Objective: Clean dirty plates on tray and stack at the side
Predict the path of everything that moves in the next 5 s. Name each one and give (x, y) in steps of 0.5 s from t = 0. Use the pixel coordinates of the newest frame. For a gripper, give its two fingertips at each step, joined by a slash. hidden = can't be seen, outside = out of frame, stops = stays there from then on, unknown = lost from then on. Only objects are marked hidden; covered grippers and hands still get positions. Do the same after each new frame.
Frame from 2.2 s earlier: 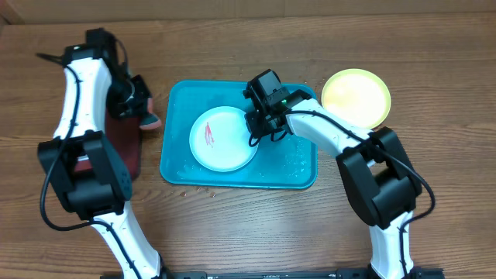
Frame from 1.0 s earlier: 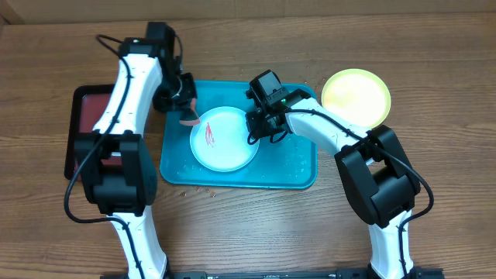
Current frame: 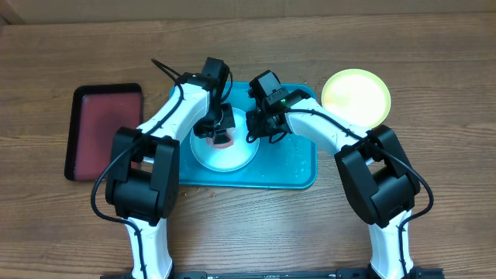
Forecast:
light blue plate: (224, 139) (224, 139) (227, 137) (228, 136) (228, 136) (228, 136) (228, 136) (229, 135) (231, 96) (233, 63) (254, 61)
pink and green sponge: (222, 136) (219, 132) (232, 138) (215, 145) (184, 121) (125, 118) (113, 144) stops
robot's left gripper: (215, 135)/(215, 135) (202, 130)/(202, 130) (235, 135)/(235, 135) (213, 143)/(213, 143) (178, 120)/(178, 120) (117, 116)/(117, 116) (100, 139)/(107, 134) (93, 121)/(99, 117) (76, 119)/(105, 92) stops
robot's right gripper: (257, 129)/(257, 129) (257, 129)/(257, 129) (259, 128)/(259, 128) (261, 127)/(261, 127) (261, 127)/(261, 127) (261, 127)/(261, 127) (261, 127)/(261, 127) (263, 126)/(263, 126) (268, 73)/(268, 73) (253, 49)/(253, 49) (284, 50)/(284, 50)

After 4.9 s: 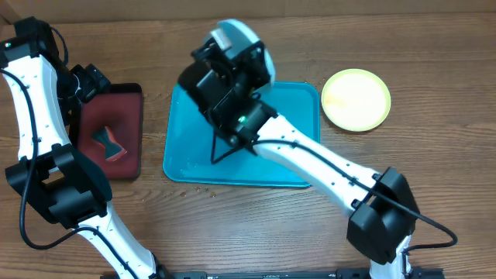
light blue plate: (239, 59) (313, 70) (356, 84) (354, 99) stops
robot's right gripper: (269, 48)/(269, 48) (353, 70)/(353, 70) (404, 100)/(404, 100) (372, 99)/(387, 107) (353, 112)/(391, 124) (345, 144)/(387, 154) (345, 143)/(387, 152) (348, 120)/(390, 128) (356, 142)/(396, 145) (352, 154)/(390, 150) (364, 152)/(403, 148)

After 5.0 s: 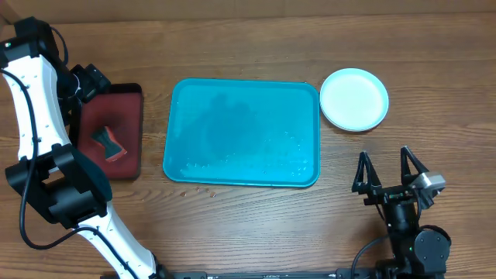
robot's left gripper: (76, 119)/(106, 92) (76, 119)/(106, 92) (76, 119)/(106, 92) (76, 119)/(106, 92) (75, 119)/(105, 93) (88, 104)/(119, 79) (88, 122)/(128, 99) (121, 139)/(163, 133) (137, 160)/(176, 158) (153, 154)/(192, 164) (156, 153)/(196, 166)

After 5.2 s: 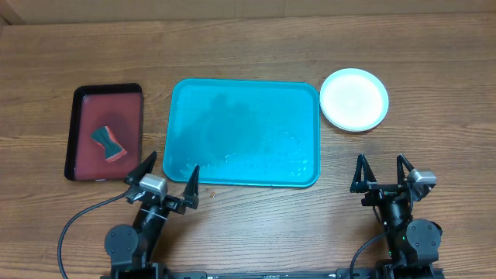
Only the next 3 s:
robot's left gripper: (156, 154)/(196, 166) (147, 162)/(188, 167) (130, 166)/(171, 162) stops

